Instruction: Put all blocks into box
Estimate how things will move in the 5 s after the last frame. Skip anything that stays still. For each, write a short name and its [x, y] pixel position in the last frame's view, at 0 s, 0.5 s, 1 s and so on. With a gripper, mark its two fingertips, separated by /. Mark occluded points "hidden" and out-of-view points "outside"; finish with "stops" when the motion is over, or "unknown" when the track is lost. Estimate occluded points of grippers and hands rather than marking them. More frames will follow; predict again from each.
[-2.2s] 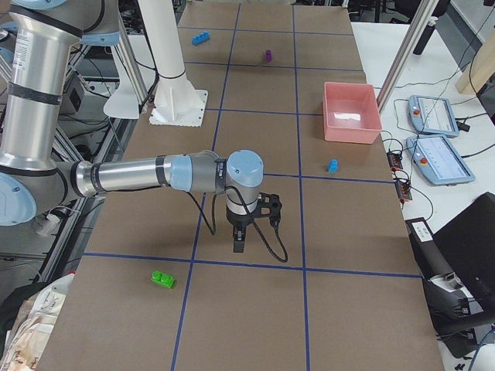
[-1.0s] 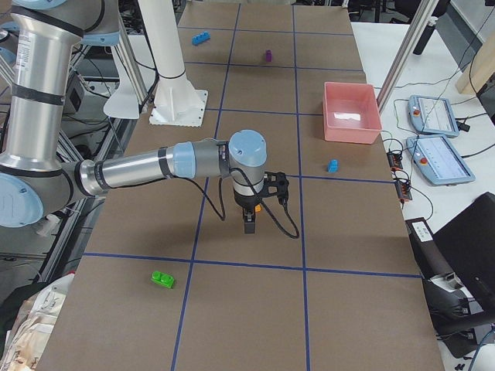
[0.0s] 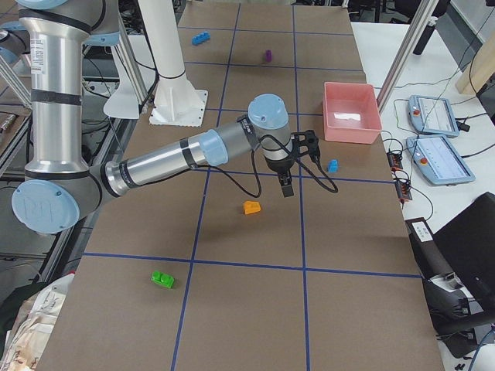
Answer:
orange block: [251, 207] [251, 207] [251, 207] [251, 207] [251, 207] [251, 207] [251, 208] [261, 195] [287, 159] [313, 124] [331, 117]
robot's right gripper: [284, 170]/[289, 194] [279, 163]/[287, 185] [258, 180]/[263, 200] [246, 191]/[250, 210] [245, 192]/[251, 209] [244, 196]/[251, 213] [244, 202]/[250, 217] [248, 204]/[251, 211] [267, 176]/[270, 183] [303, 125]/[304, 132] [338, 106]/[339, 112]

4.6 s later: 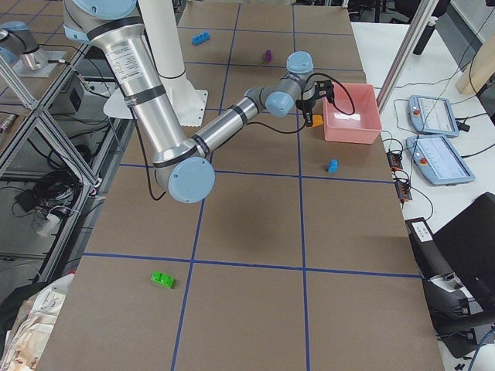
orange block: [316, 121] [333, 117] [350, 114] hidden hidden hidden hidden hidden hidden hidden hidden
robot's left gripper: outside outside outside outside outside [289, 6]/[280, 11] [279, 32]/[267, 36] [273, 47]/[261, 50] [274, 51]/[261, 54] [271, 54]/[265, 55] [271, 53]/[266, 54]
robot's right gripper: [307, 122]/[308, 128] [341, 106]/[342, 111] [348, 111]/[349, 116] [341, 117]/[342, 124] [344, 104]/[346, 118] [329, 112]/[334, 127] [303, 136]/[310, 153] [293, 150]/[301, 167] stops

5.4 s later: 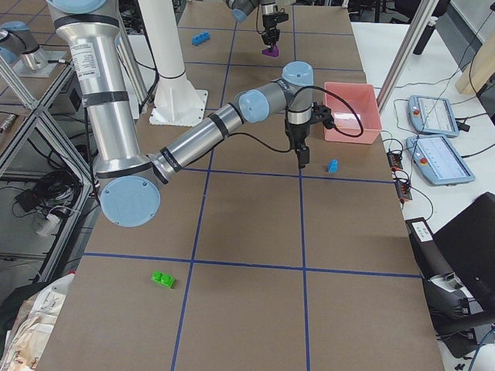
purple block: [271, 51] [285, 57] [305, 63] [325, 68] [346, 73] [344, 83] [339, 94] [336, 100] [336, 100] [336, 100] hidden
robot's left gripper: [274, 51]/[270, 52] [288, 58]/[286, 59] [312, 68]/[312, 70] [340, 70]/[341, 73] [351, 71]/[352, 75] [347, 78]/[348, 82] [344, 78]/[346, 87] [341, 75]/[343, 86] [331, 67]/[329, 78] [309, 54]/[305, 62] [300, 46]/[295, 53]
robot's right gripper: [294, 150]/[302, 167] [294, 150]/[302, 168] [294, 151]/[302, 168] [294, 151]/[301, 169] [293, 152]/[301, 169] [293, 152]/[300, 169] [293, 152]/[300, 169] [294, 155]/[301, 172] [313, 148]/[319, 165] [332, 154]/[338, 172] [341, 150]/[344, 166]

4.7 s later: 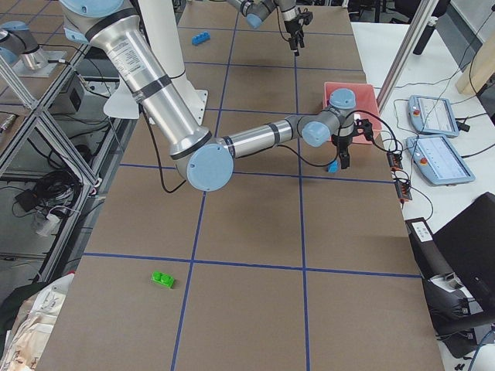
small blue block: [333, 166] [335, 163] [338, 160] [340, 157] [346, 129] [352, 102] [344, 111] [338, 120] stops
robot's left gripper: [303, 49]/[298, 57] [300, 46]/[295, 53] [299, 46]/[294, 54] [299, 47]/[295, 54] [300, 47]/[295, 55] [300, 47]/[295, 55] [300, 47]/[295, 55] [297, 45]/[292, 52] [287, 38]/[282, 45] [270, 31]/[262, 39] [246, 20]/[234, 24]
robot's right gripper: [339, 152]/[344, 169] [339, 153]/[341, 167] [333, 161]/[335, 173] [342, 155]/[343, 161] [358, 116]/[358, 122] [351, 100]/[350, 104] [345, 100]/[343, 108] [350, 90]/[348, 102] [337, 100]/[338, 114] [318, 123]/[321, 140] [310, 129]/[314, 147]

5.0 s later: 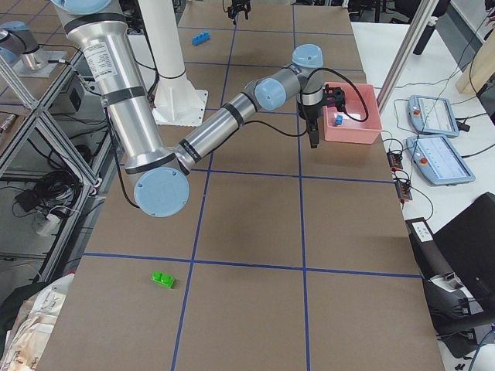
robot's left gripper: [247, 20]/[236, 25] [228, 16]/[218, 19] [221, 15]/[214, 18] [216, 22]/[211, 27] [210, 25]/[206, 32] [205, 28]/[201, 36] [199, 32]/[196, 39] [198, 34]/[196, 39] [197, 33]/[196, 35] [197, 28]/[196, 30] [207, 28]/[205, 30]

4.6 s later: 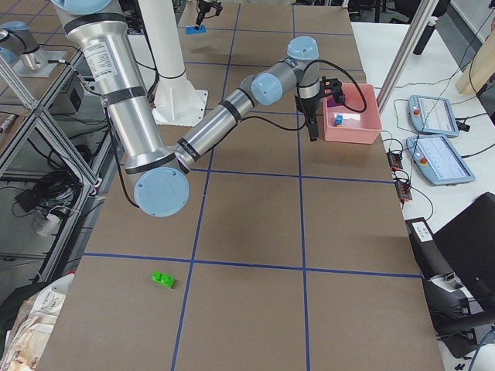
long blue block: [196, 29] [209, 39] [223, 48] [240, 57] [271, 65] [301, 73] [316, 83] [331, 94] [339, 100] [340, 105] [342, 109]
robot's left gripper: [197, 27]/[196, 29] [208, 29]/[206, 30] [220, 41]/[218, 42] [239, 54]/[237, 56] [263, 61]/[262, 63] [299, 69]/[299, 72] [327, 73]/[328, 76] [343, 76]/[344, 80] [338, 76]/[341, 86] [313, 74]/[313, 82] [303, 69]/[302, 76]
robot's right gripper: [309, 123]/[314, 141] [307, 135]/[312, 154] [304, 146]/[310, 165] [304, 147]/[310, 167] [297, 157]/[302, 177] [276, 172]/[279, 193] [252, 190]/[255, 213] [244, 194]/[246, 218] [241, 196]/[244, 220] [210, 219]/[209, 244] [181, 250]/[175, 277]

